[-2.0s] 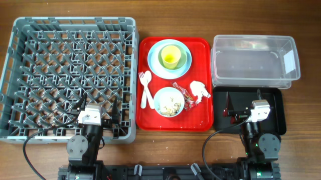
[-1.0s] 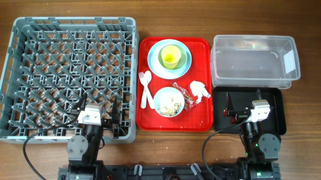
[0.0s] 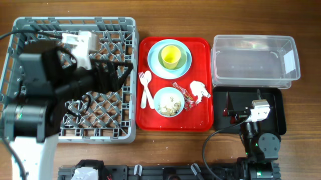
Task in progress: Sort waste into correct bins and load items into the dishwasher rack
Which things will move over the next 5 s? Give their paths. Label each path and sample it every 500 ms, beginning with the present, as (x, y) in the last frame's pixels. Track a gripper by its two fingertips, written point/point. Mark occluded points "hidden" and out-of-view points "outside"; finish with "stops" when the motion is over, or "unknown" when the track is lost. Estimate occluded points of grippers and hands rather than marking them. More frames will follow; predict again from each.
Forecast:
white plastic fork: (147, 90) (147, 90) (147, 90) (147, 90) (147, 91) hidden (123, 84) (123, 82) hidden hidden hidden
robot's left gripper: (110, 61)/(131, 65) (152, 87)/(155, 86) (148, 91)/(149, 91) (151, 94)/(154, 94) (146, 95)/(151, 94) (150, 87)/(150, 87) (121, 82)/(121, 82) (123, 91)/(126, 91) (128, 84)/(133, 84) (146, 95)/(151, 95) (145, 93)/(152, 93)

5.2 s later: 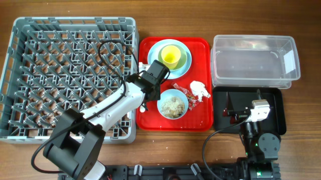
white plastic spoon: (144, 92) (144, 92) hidden hidden hidden hidden hidden hidden (127, 91) stops
robot's left gripper: (145, 92)/(147, 92) (143, 91)/(147, 91) (149, 94)/(149, 94) (121, 81)/(122, 81) (121, 81)/(122, 81) (120, 83)/(125, 84) (111, 71)/(119, 69) (132, 73)/(132, 73) stops

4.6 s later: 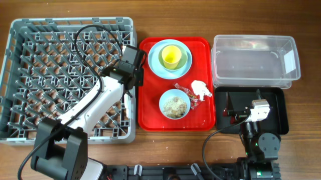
robot's left gripper: (131, 74)/(132, 74) (131, 74)/(132, 74) (131, 74)/(132, 74) (132, 74)/(132, 74) (133, 74)/(134, 74) (111, 62)/(118, 60) (149, 113)/(149, 113) (146, 123)/(146, 123) (146, 121)/(146, 121) (163, 131)/(171, 134) (166, 125)/(166, 125)

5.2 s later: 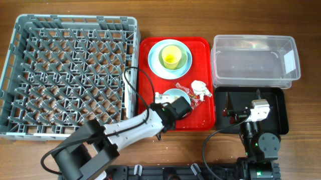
robot's left gripper: (161, 122)/(161, 122) (149, 122)/(149, 122) (140, 124)/(140, 124) (153, 97)/(160, 97) (71, 74)/(96, 56) stops
robot's right gripper: (228, 92)/(256, 90) (228, 92)/(256, 90) (228, 92)/(256, 90) (228, 92)/(256, 90) (228, 92)/(256, 90) (224, 94)/(252, 89) (222, 92)/(241, 92) (230, 109)/(230, 109) (215, 112)/(216, 112) (216, 88)/(224, 91) (153, 117)/(161, 112)

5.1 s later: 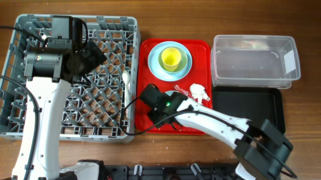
light blue bowl: (173, 105) (173, 105) (174, 106) (184, 107) (225, 105) (249, 102) (242, 100) (235, 97) (223, 95) (204, 95) (185, 95)
rice and food scraps: hidden hidden hidden hidden hidden (253, 110) (247, 110) (242, 110) (239, 110) stops
robot's right gripper: (156, 117)/(163, 112) (163, 117)/(165, 116) (160, 117)/(163, 115) (164, 118)/(164, 118) (228, 95)/(228, 96) (236, 96)/(237, 96) (238, 89)/(238, 89) (239, 87)/(239, 87) (239, 87)/(239, 87) (238, 89)/(238, 89) (182, 95)/(182, 95)

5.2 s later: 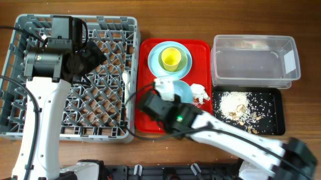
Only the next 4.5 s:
light blue bowl: (178, 95) (156, 101) (152, 105) (151, 108) stops
red candy wrapper: (188, 100) (188, 100) (189, 100) hidden (234, 65) stops
crumpled white napkin: (200, 93) hidden hidden (200, 93) (200, 93) (200, 93) (200, 93) hidden (245, 64) (242, 62)
robot's right gripper: (161, 99)/(161, 99) (163, 97)/(174, 91) (180, 100)/(190, 97) (182, 101)/(182, 101) (236, 53)/(237, 53) (211, 77)/(225, 77) (189, 97)/(203, 89) (195, 85)/(195, 85) (251, 51)/(256, 53) (247, 51)/(274, 60)

